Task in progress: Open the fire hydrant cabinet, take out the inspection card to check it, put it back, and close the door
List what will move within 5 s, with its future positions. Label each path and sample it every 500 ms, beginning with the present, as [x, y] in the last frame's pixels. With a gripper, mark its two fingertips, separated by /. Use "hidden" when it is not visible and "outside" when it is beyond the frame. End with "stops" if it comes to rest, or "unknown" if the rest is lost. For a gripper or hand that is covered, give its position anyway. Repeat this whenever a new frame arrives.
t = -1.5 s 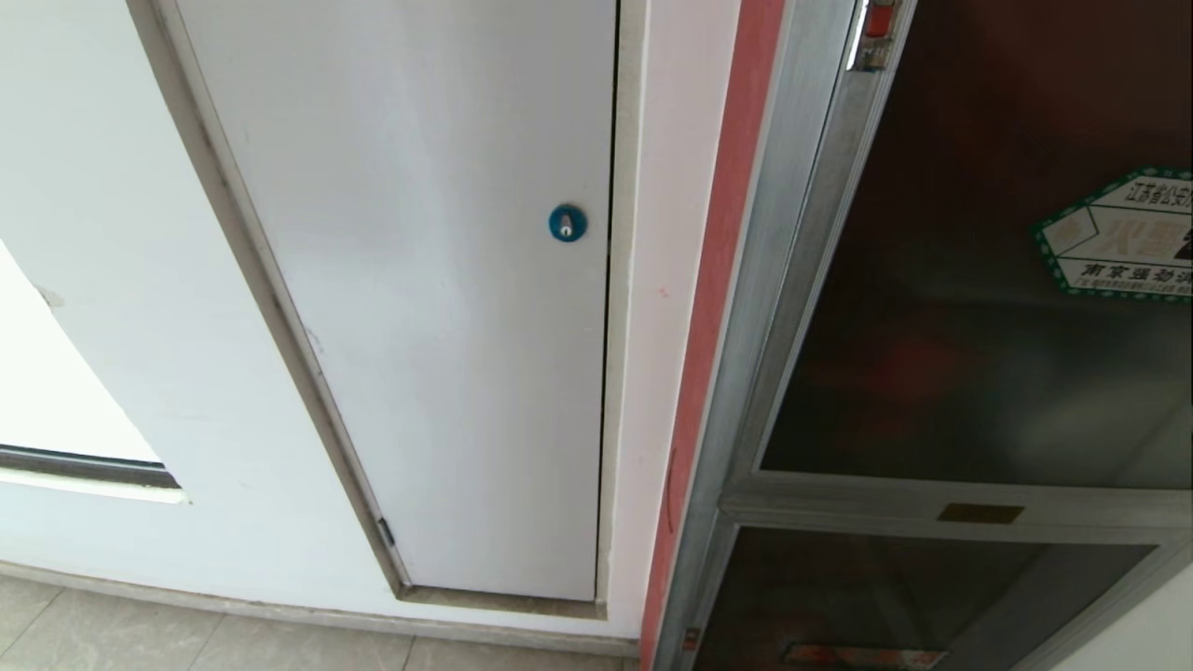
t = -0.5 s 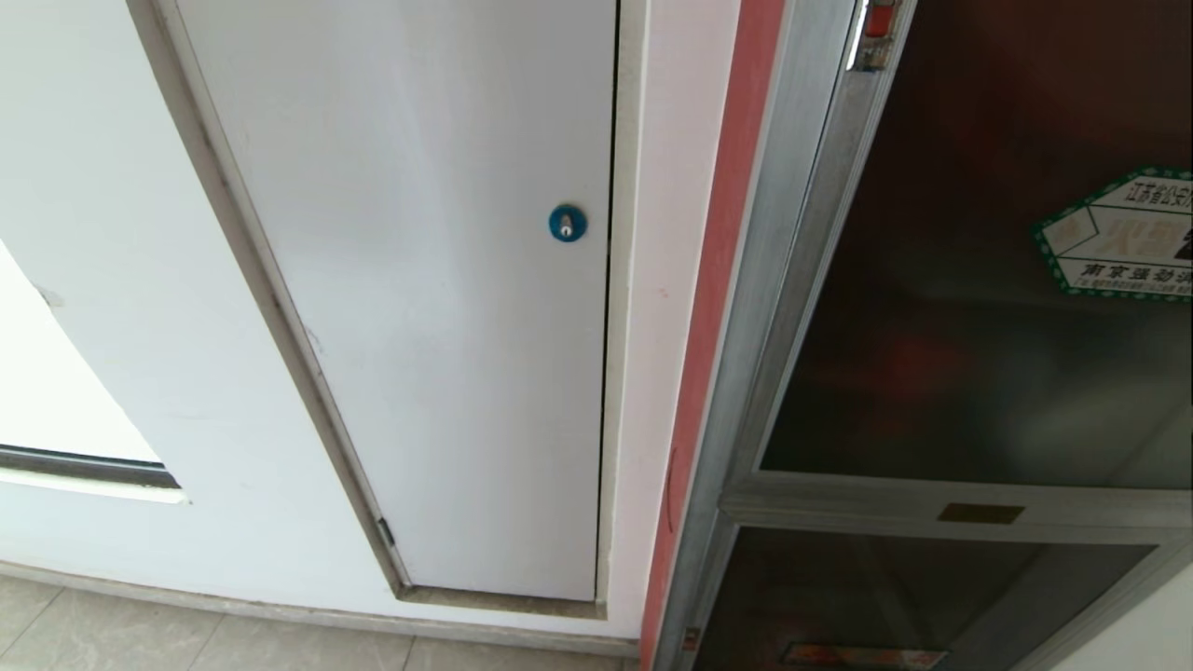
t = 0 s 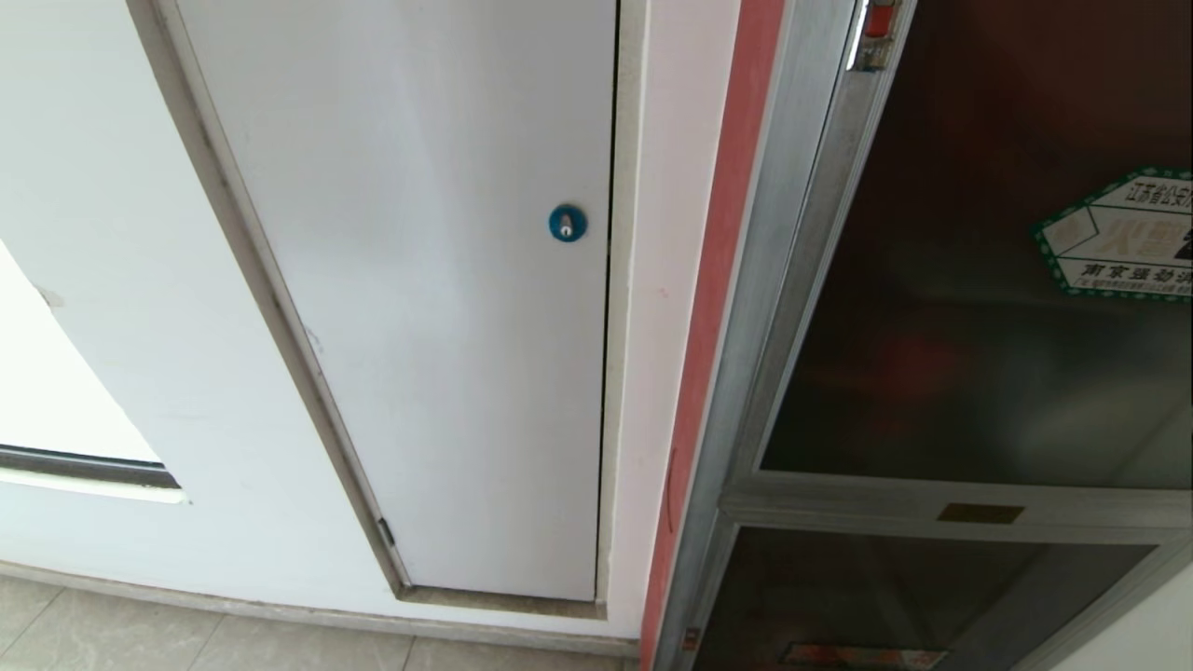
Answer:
right gripper: outside outside outside outside outside [1068, 51]/[1070, 36] [990, 28]/[991, 16] [921, 9]/[923, 0] [896, 10]/[898, 3] [877, 22]/[877, 13] [870, 22]/[870, 13]

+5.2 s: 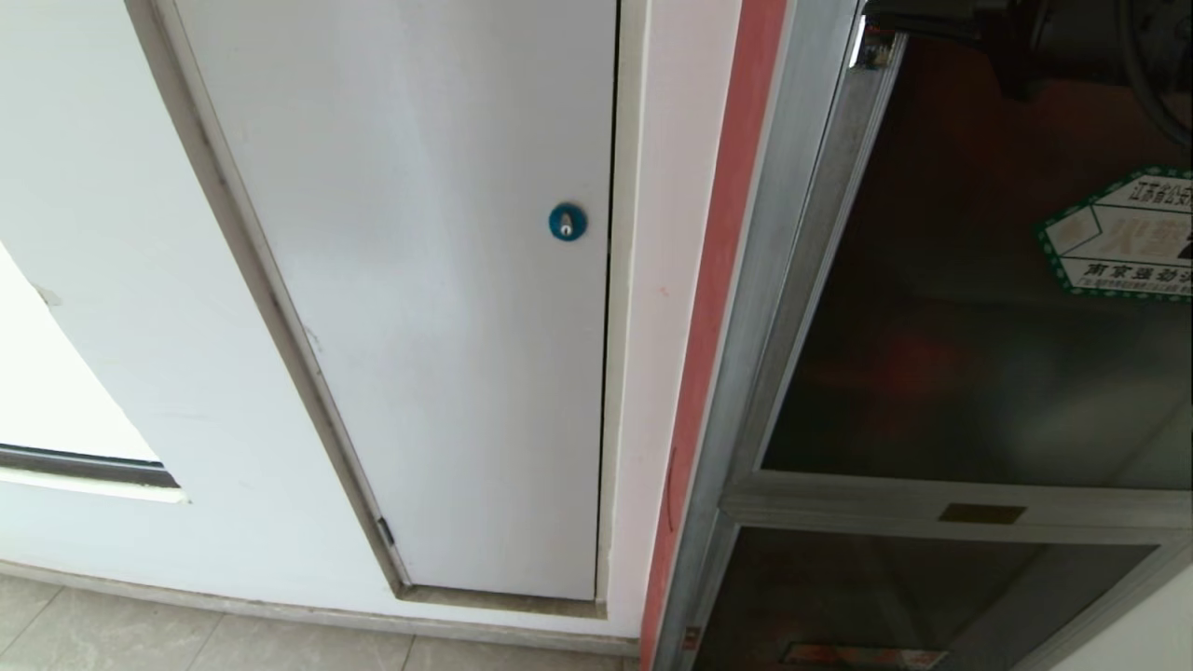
right gripper: [867, 22]/[867, 13] [868, 28]/[868, 19] [873, 34]/[873, 24] [883, 39]/[884, 29] [893, 52]/[896, 43] [904, 74]/[908, 65] [919, 93]/[924, 83] [937, 106]/[943, 97] [947, 100]/[953, 91] [919, 65]/[925, 58] [891, 30]/[897, 26]

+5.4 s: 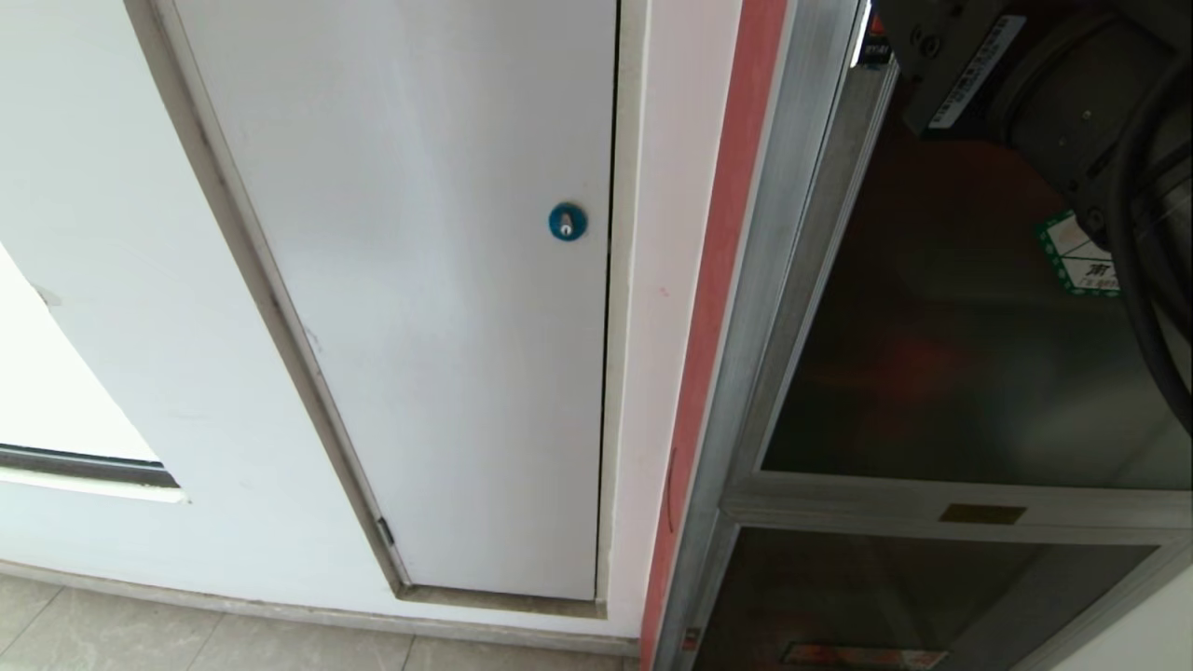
glass hydrant cabinet door: [997, 261] [997, 261] [997, 261] [997, 261] [997, 261] [997, 261] [998, 262] [1003, 269] [1008, 276] [1014, 281] [1016, 283]

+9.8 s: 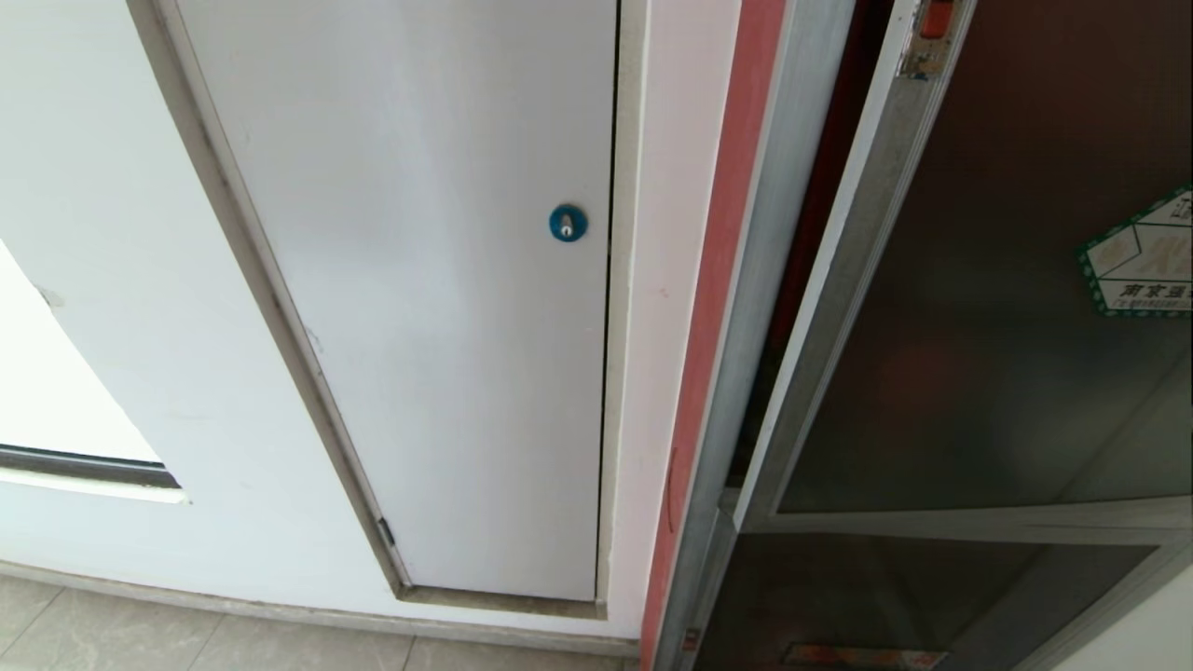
glass hydrant cabinet door: [1014, 281] [1014, 281] [1014, 281] [1014, 281] [1014, 281] [1014, 281] [1014, 281] [1014, 281] [1015, 283] [1024, 300] [1045, 363]
left gripper: outside outside outside outside [675, 313]/[675, 321] [732, 340]/[732, 347] [755, 344]/[755, 351] [771, 349]/[771, 356] [785, 358]/[784, 366] [808, 376]/[806, 384] [866, 430]/[864, 438]

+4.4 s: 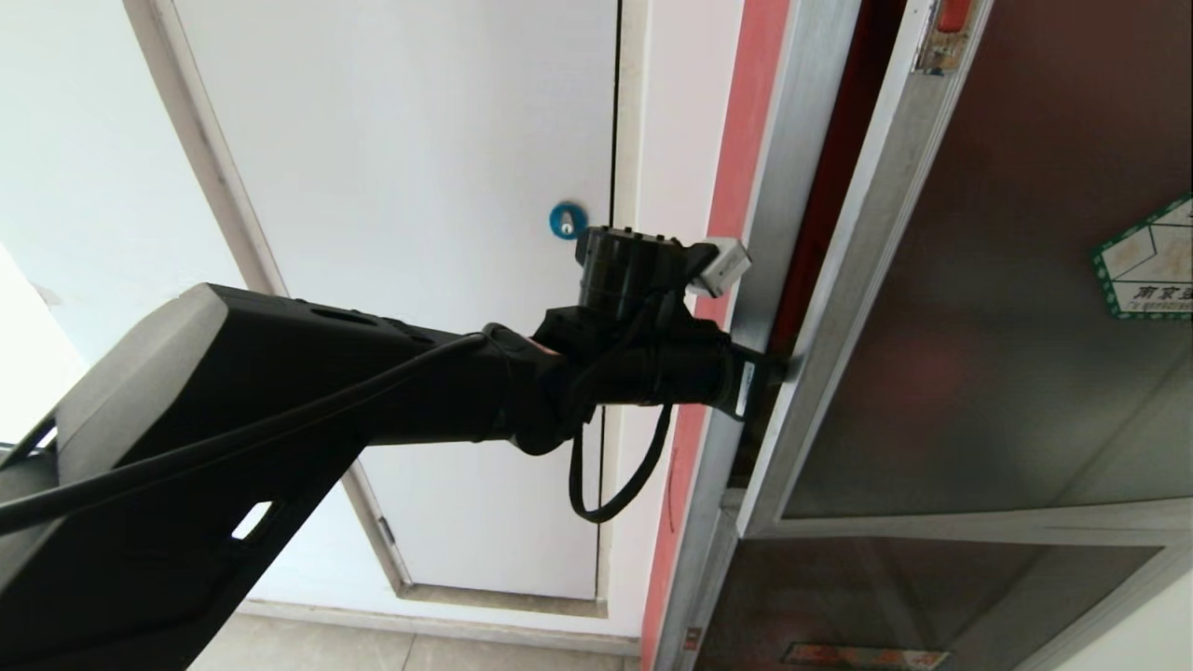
glass hydrant cabinet door: [1020, 287] [1041, 351] [1062, 414] [1092, 499] [1135, 596] [1156, 608] stops
left gripper: [796, 365]/[794, 373] [855, 419]/[852, 427] [913, 473]/[910, 482] [986, 544]/[982, 554] [1059, 621]/[1055, 632] outside outside outside outside [662, 445]/[660, 455] [456, 425]/[456, 435]

